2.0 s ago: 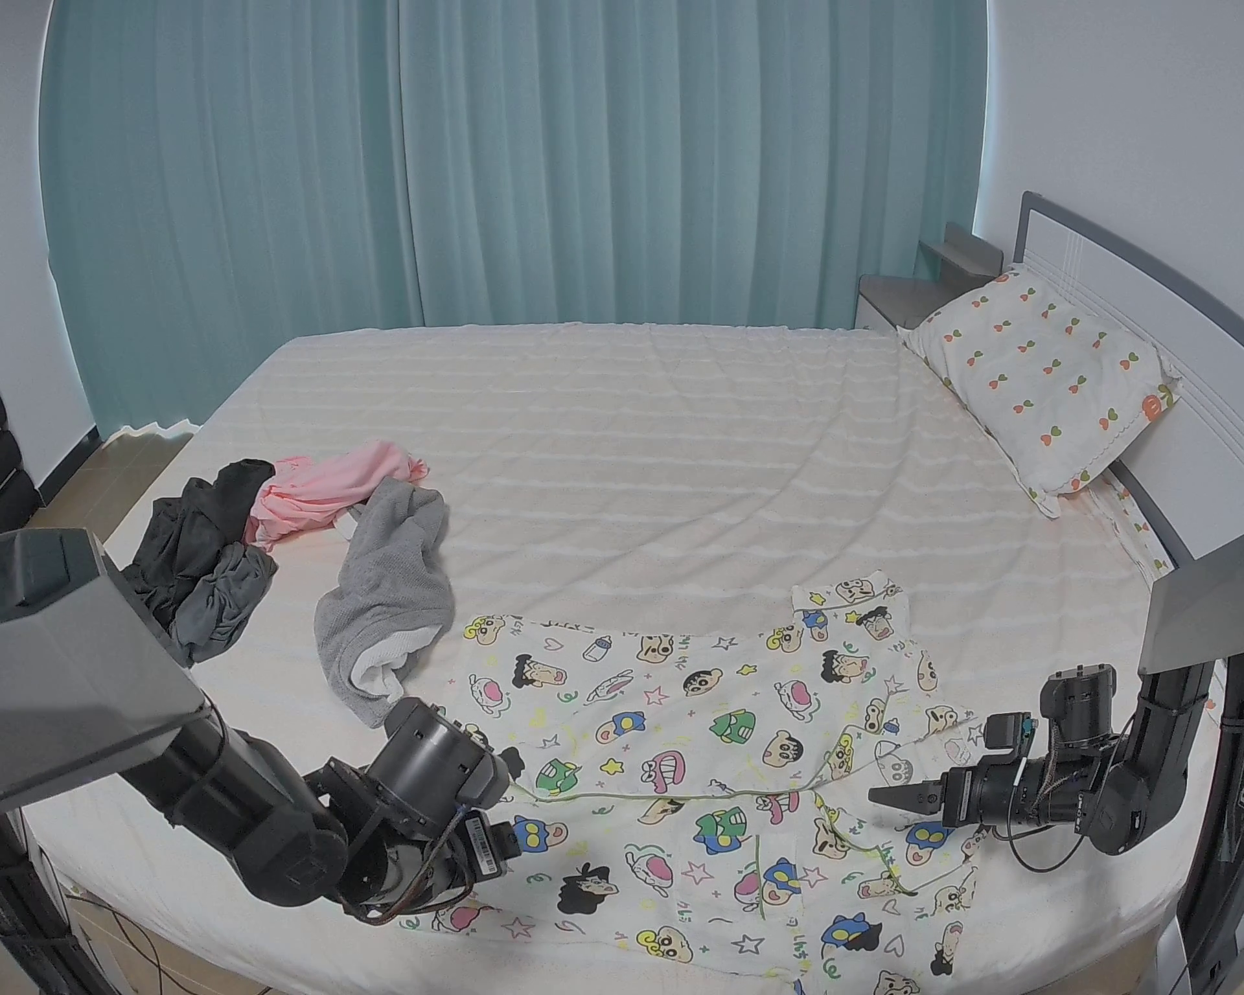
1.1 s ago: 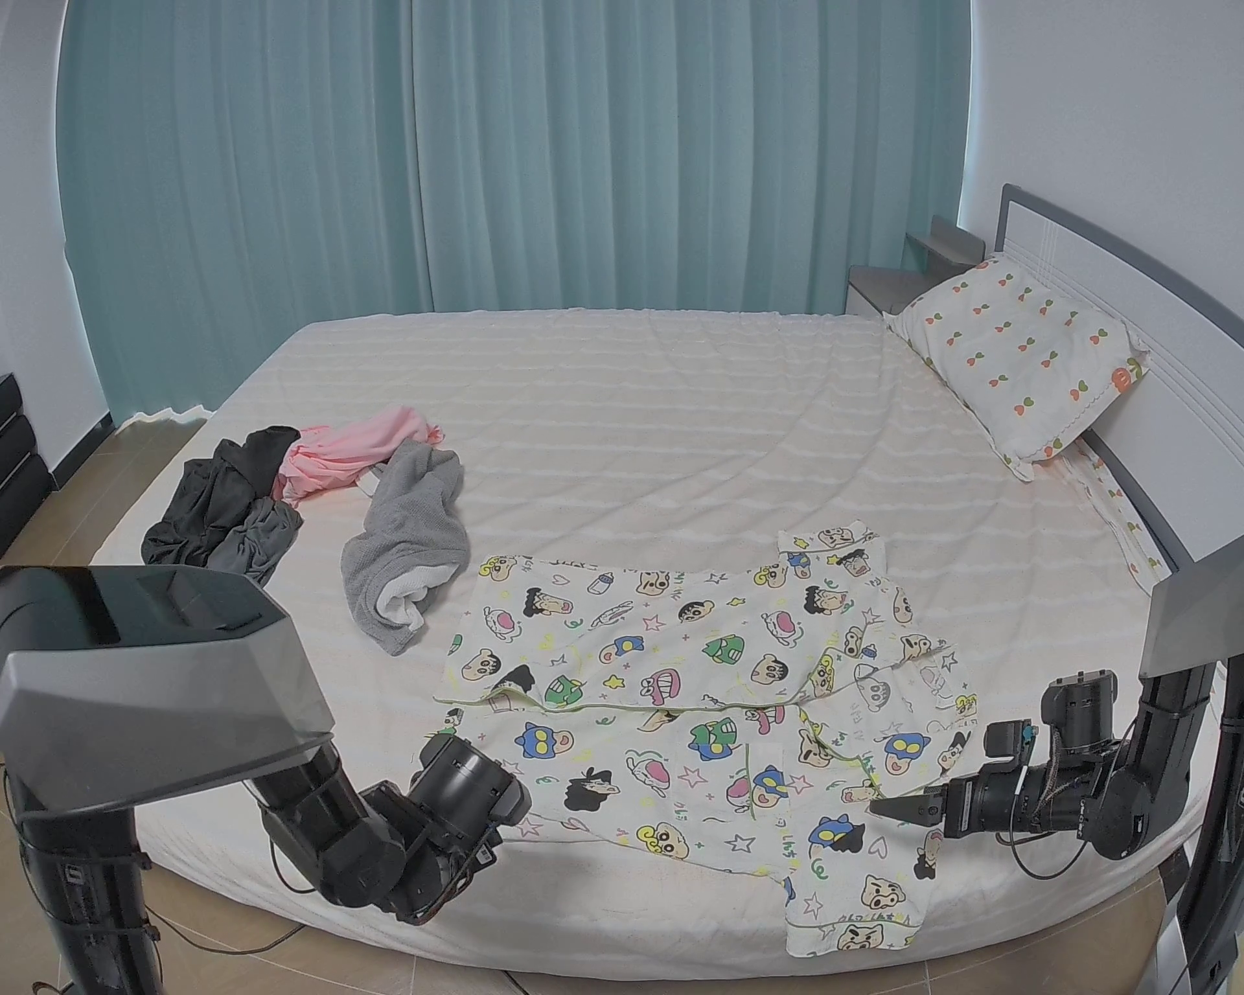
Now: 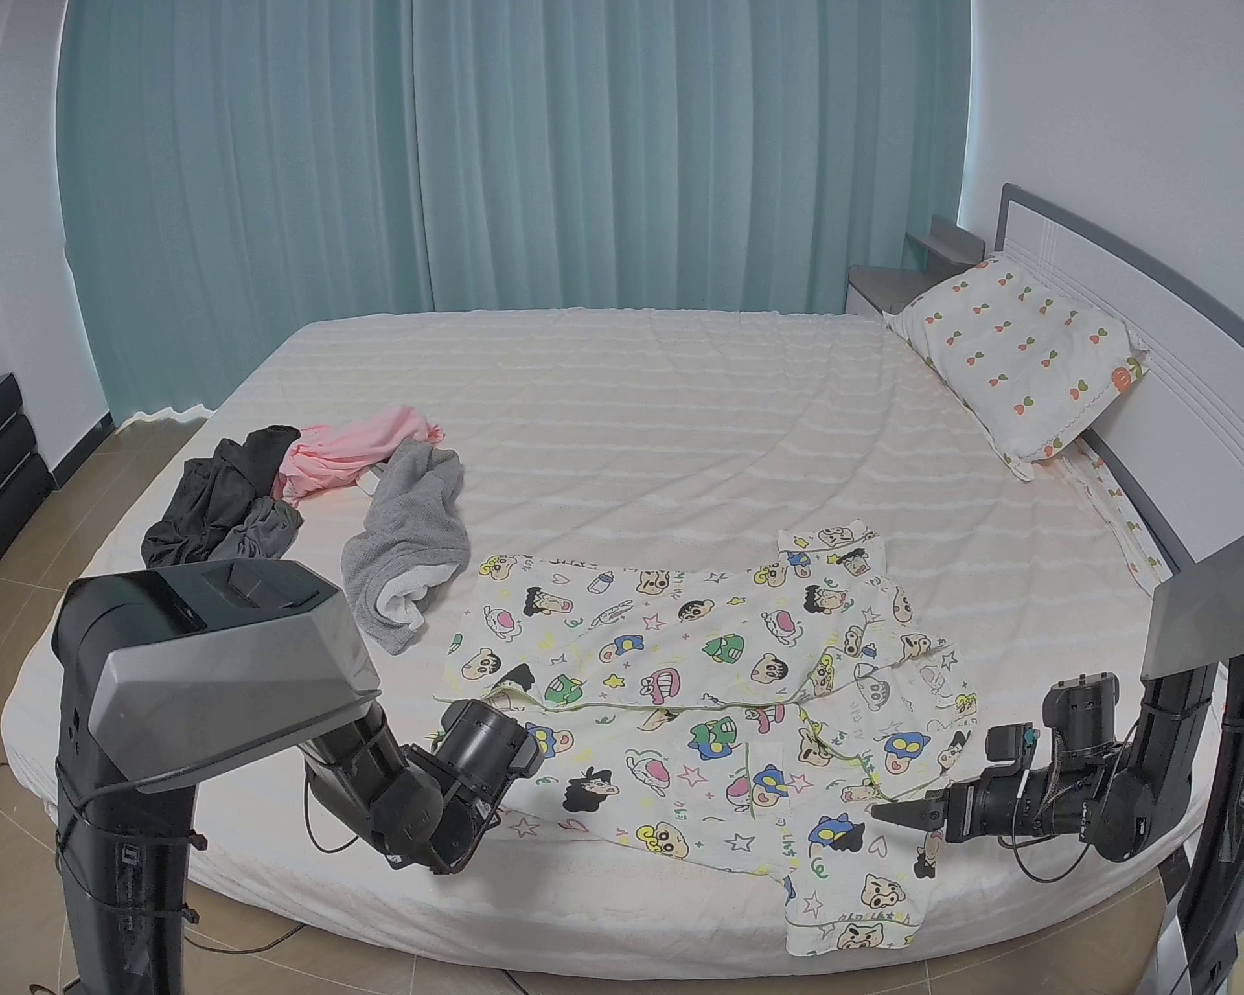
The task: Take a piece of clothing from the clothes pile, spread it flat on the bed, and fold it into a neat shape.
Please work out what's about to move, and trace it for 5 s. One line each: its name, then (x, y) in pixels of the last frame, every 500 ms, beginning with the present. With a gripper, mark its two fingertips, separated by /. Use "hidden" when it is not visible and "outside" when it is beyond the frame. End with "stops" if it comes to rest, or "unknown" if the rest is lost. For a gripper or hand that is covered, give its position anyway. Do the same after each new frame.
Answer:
robot's left gripper: (429, 820)/(433, 819) (400, 841)/(403, 840) (385, 850)/(437, 831) (381, 829)/(470, 808) (370, 839)/(464, 827) (392, 828)/(484, 816) (445, 828)/(457, 826) (424, 845)/(428, 845) (421, 858)/(426, 858) stops
robot's right gripper: (875, 810)/(928, 797) (890, 848)/(944, 827) (898, 873)/(951, 848) (896, 878)/(949, 852) (895, 879)/(948, 853) (895, 875)/(948, 849) (895, 879)/(948, 853) (891, 896)/(944, 864) (859, 923)/(913, 881) (881, 910)/(889, 904) (903, 919)/(906, 918)

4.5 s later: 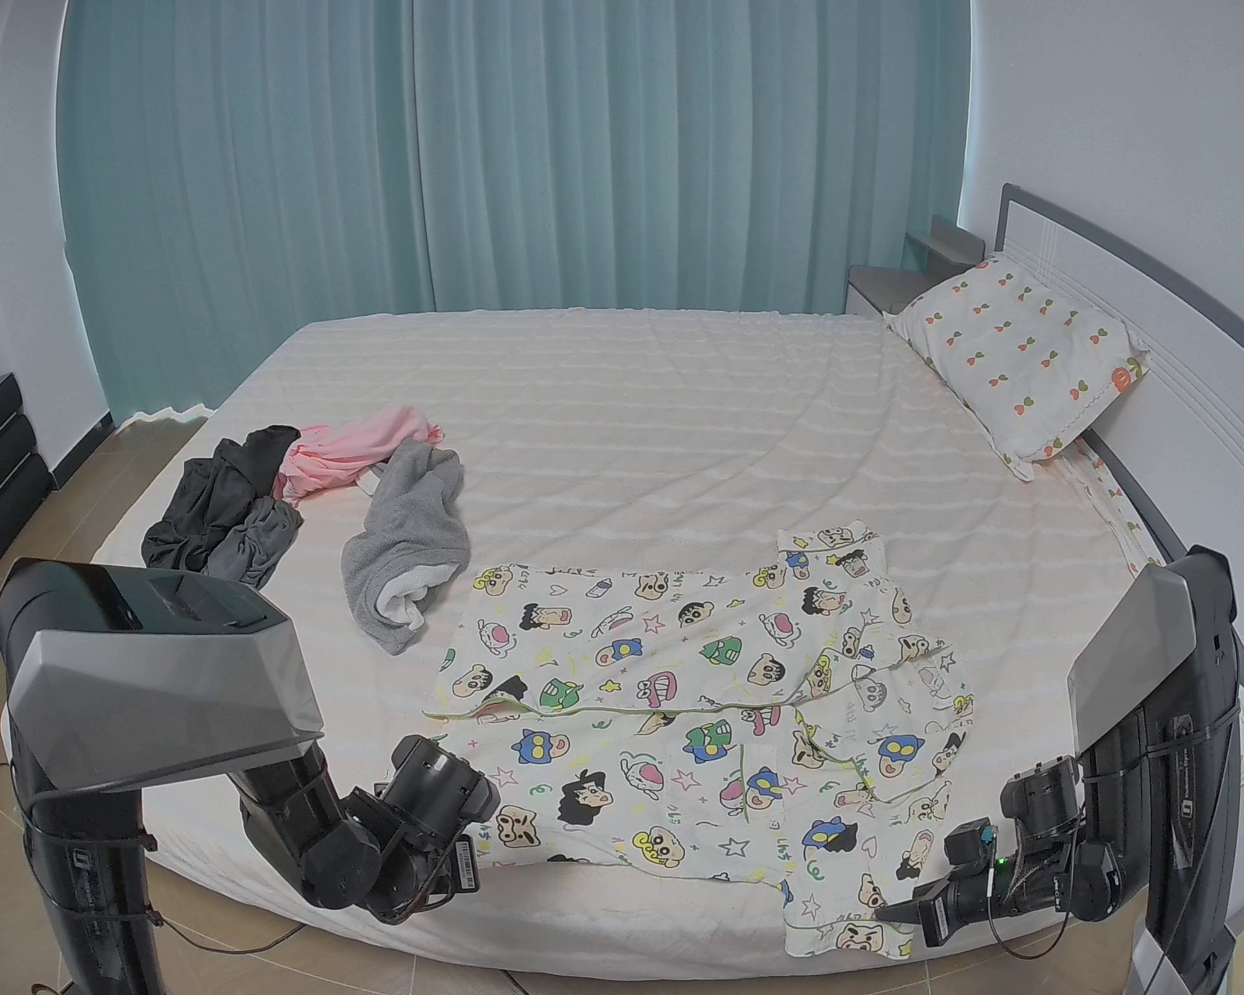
white cartoon-print pajama shirt: (700, 727) (696, 733) (692, 738) (694, 735) (707, 698) (703, 680) stops
robot's left gripper: (423, 862)/(427, 862) (418, 862)/(422, 861) (408, 881)/(412, 881) (418, 834)/(422, 833) (397, 753)/(400, 752) (407, 705)/(411, 703) (432, 700)/(436, 698) (442, 706)/(460, 699) (383, 723)/(456, 677) (409, 762)/(467, 689) (424, 814)/(473, 742)
robot's right gripper: (881, 910)/(889, 904) (903, 919)/(906, 918) (913, 921)/(915, 920) (915, 877)/(917, 876) (926, 787)/(928, 786) (927, 698)/(928, 698) (941, 633)/(942, 634) (936, 660)/(938, 661) (903, 715)/(925, 726) (836, 764)/(888, 794) (825, 748)/(881, 780)

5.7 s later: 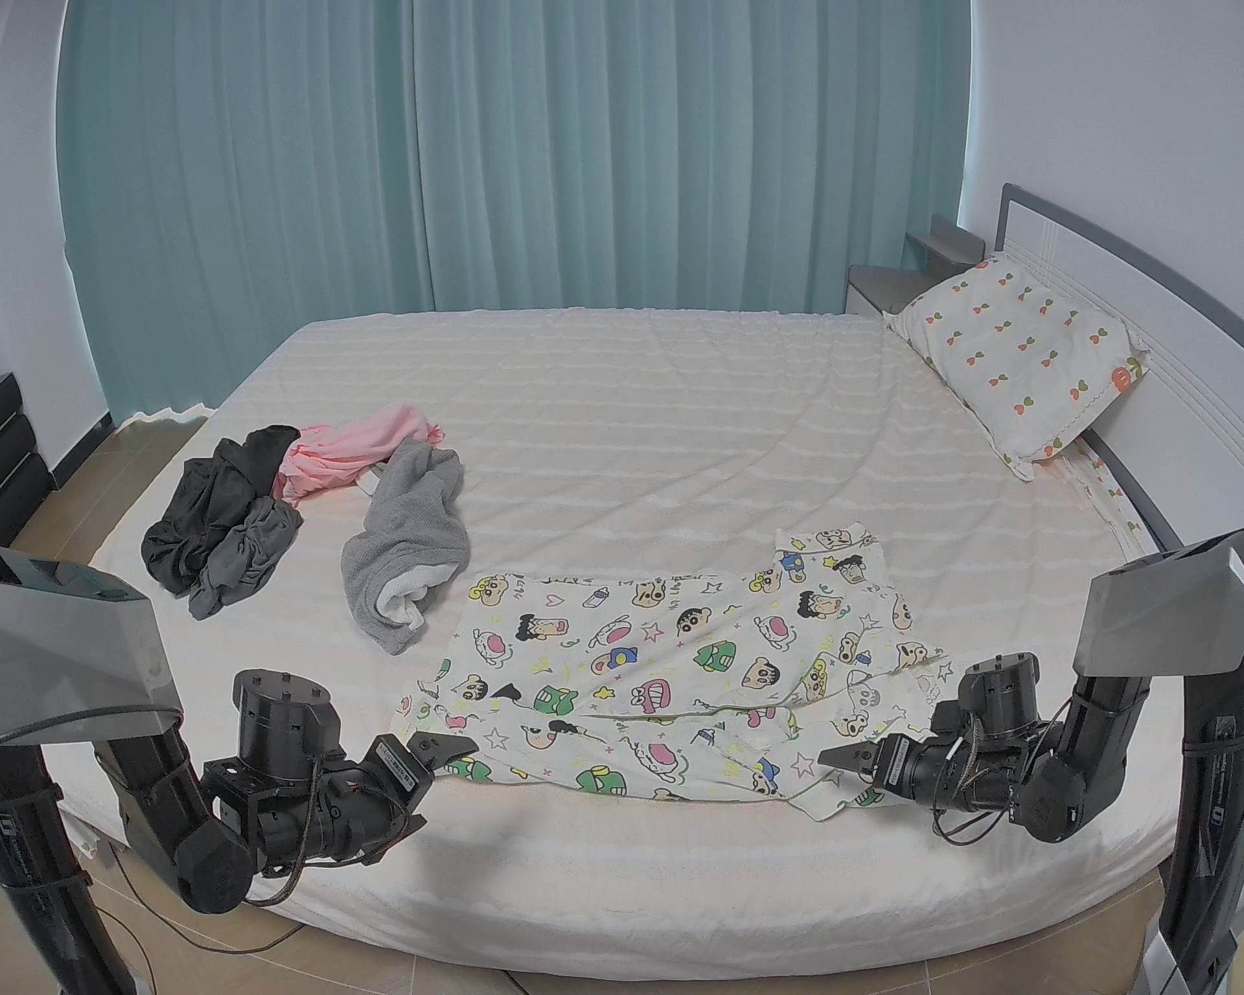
robot's left gripper: (422, 817)/(472, 747) (423, 818)/(472, 749) (421, 818)/(471, 749) (413, 803)/(466, 738) (398, 786)/(466, 732) (390, 689)/(473, 658) (400, 704)/(478, 678) (413, 720)/(489, 695) (444, 730)/(515, 696) (454, 732)/(520, 685) (423, 705)/(487, 657)
robot's right gripper: (820, 754)/(877, 781) (815, 759)/(843, 771) (845, 706)/(848, 708) (871, 613)/(873, 615) (887, 623)/(890, 625) (896, 634)/(898, 636) stops

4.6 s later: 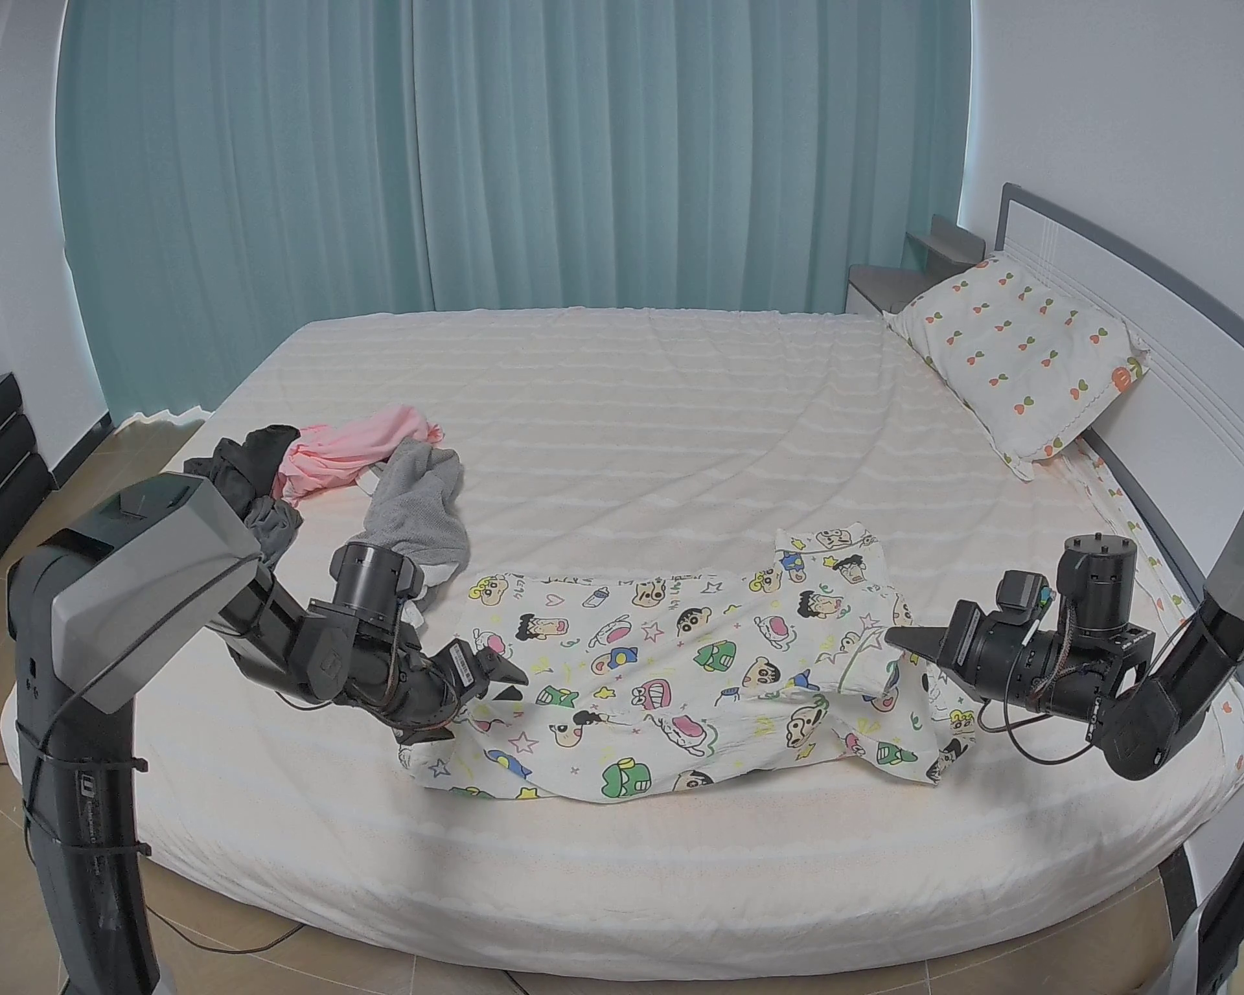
white cartoon-print pajama shirt: (692, 676) (691, 678) (690, 680) (690, 680) (690, 680) (690, 677) (696, 670) (702, 665) (698, 685) (695, 705) (690, 725)
robot's left gripper: (457, 727)/(521, 675) (412, 709)/(479, 666) (416, 733)/(486, 699) (426, 733)/(498, 706) (451, 723)/(488, 705) (451, 697)/(454, 695) (434, 680)/(437, 678) (426, 674)/(429, 672) (419, 754)/(422, 753) (419, 817)/(423, 817) (411, 850)/(415, 849)
robot's right gripper: (889, 634)/(891, 636) (889, 640)/(891, 642) (889, 640)/(891, 641) (889, 638)/(892, 639) (889, 638)/(891, 640) (891, 638)/(893, 640) (911, 643)/(913, 645) (941, 682)/(943, 684) (950, 736)/(952, 737) (953, 789)/(956, 790) (955, 815)/(958, 815)

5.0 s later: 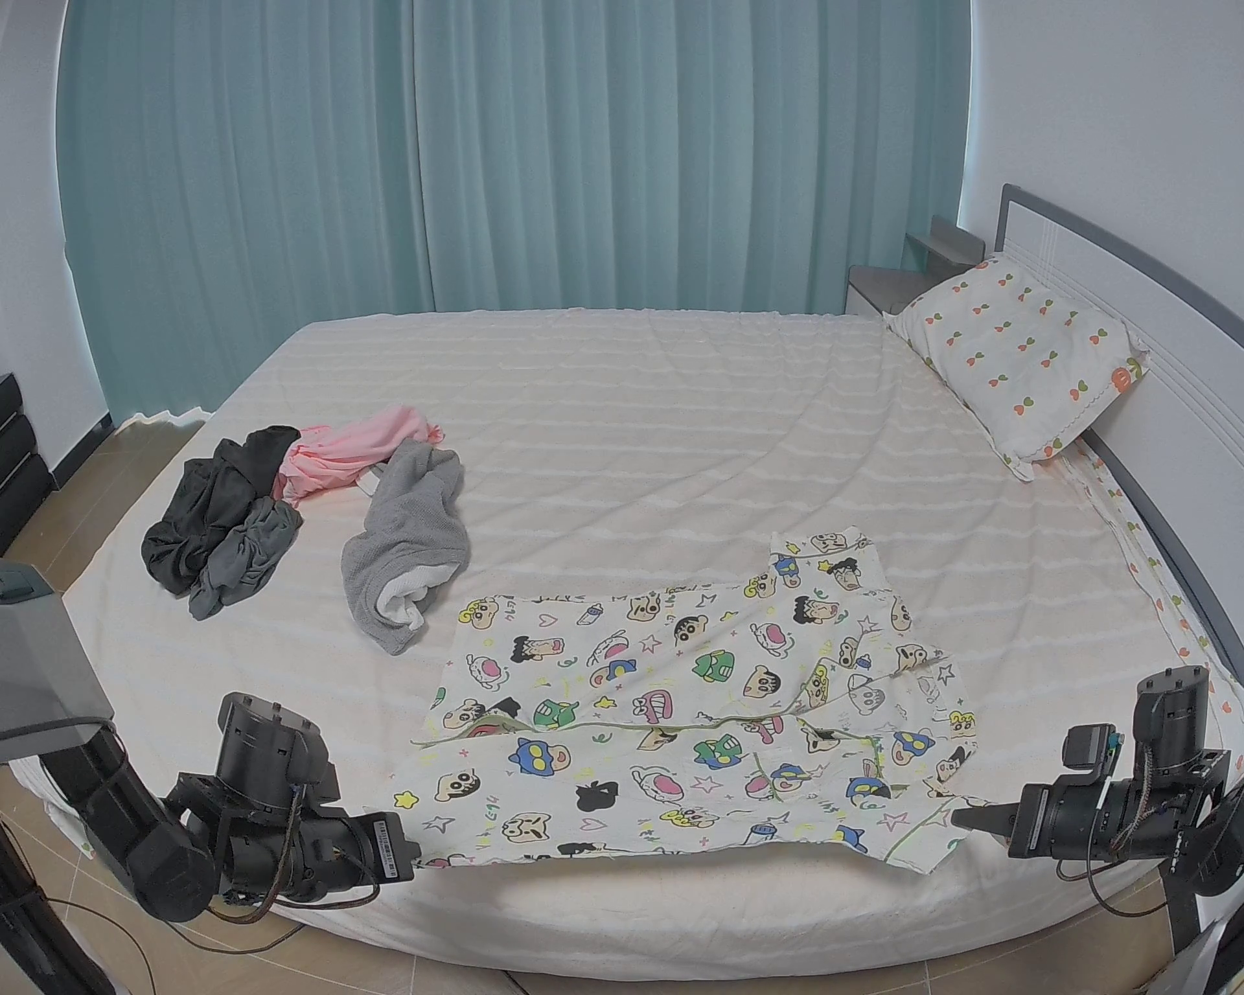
white cartoon-print pajama shirt: (690, 725) (690, 711) (690, 700) stops
robot's left gripper: (411, 850)/(415, 849) (424, 772)/(428, 771) (447, 735)/(451, 734) (463, 720)/(467, 719) (458, 714)/(462, 713) (464, 702)/(467, 701) (454, 698)/(486, 686) (372, 711)/(440, 672) (356, 771)/(414, 717) (375, 803)/(431, 751) (376, 812)/(434, 761)
robot's right gripper: (955, 815)/(958, 815) (946, 731)/(949, 732) (909, 670)/(912, 671) (893, 681)/(895, 682) (908, 658)/(911, 659) (923, 650)/(925, 651) (924, 662)/(926, 663) (919, 650)/(922, 651) (892, 691)/(895, 692) (877, 785)/(880, 785) (845, 822)/(919, 829)

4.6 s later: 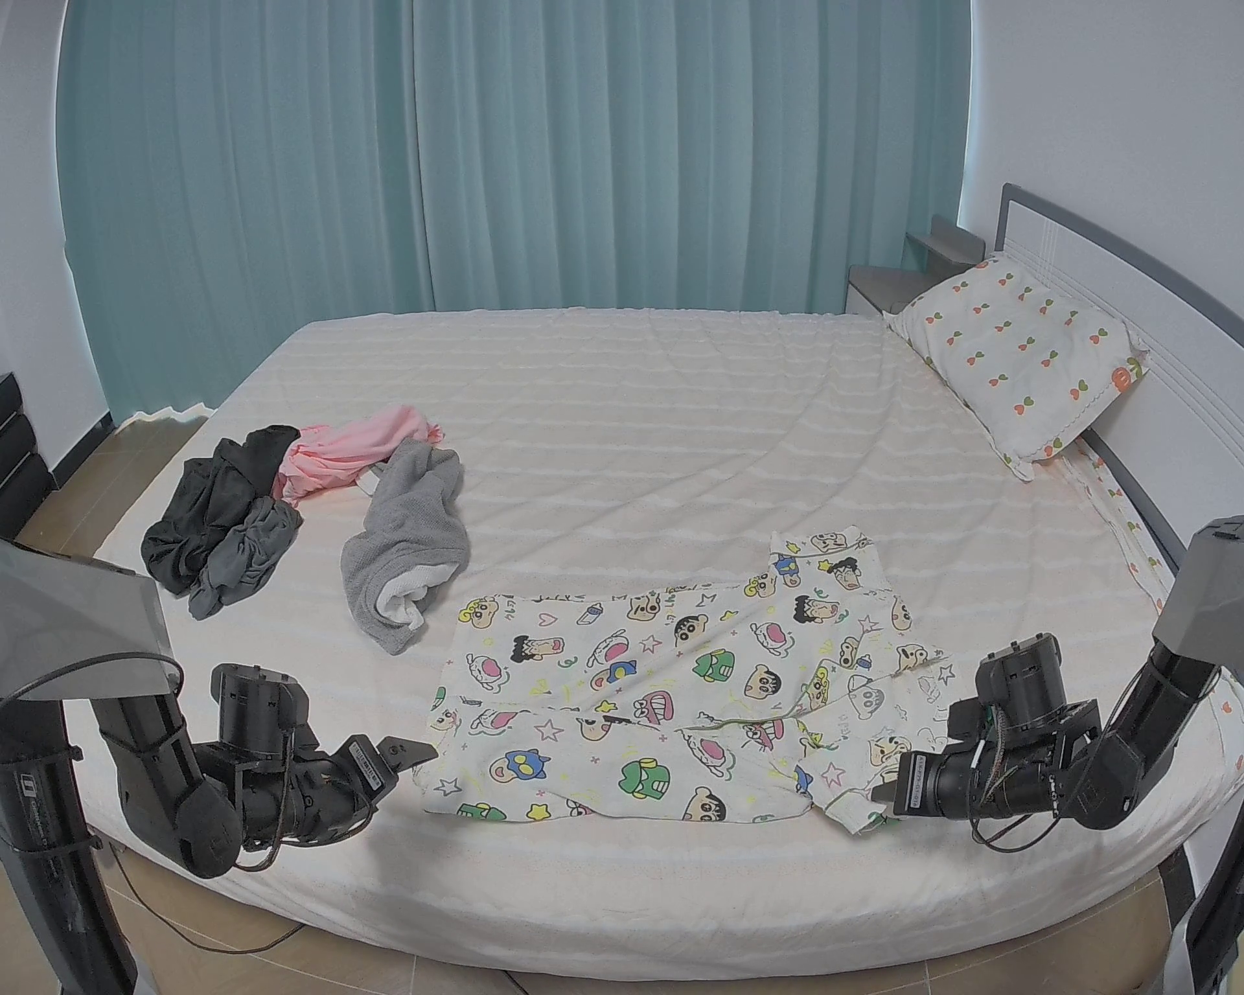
robot's right gripper: (873, 794)/(878, 795) (850, 825)/(923, 832) (896, 761)/(952, 765) (896, 748)/(944, 749) (879, 749)/(921, 750) (897, 758)/(903, 758) (920, 730)/(922, 730) (939, 661)/(940, 662) (931, 666)/(937, 668) (923, 669)/(967, 690) (862, 702)/(910, 753)

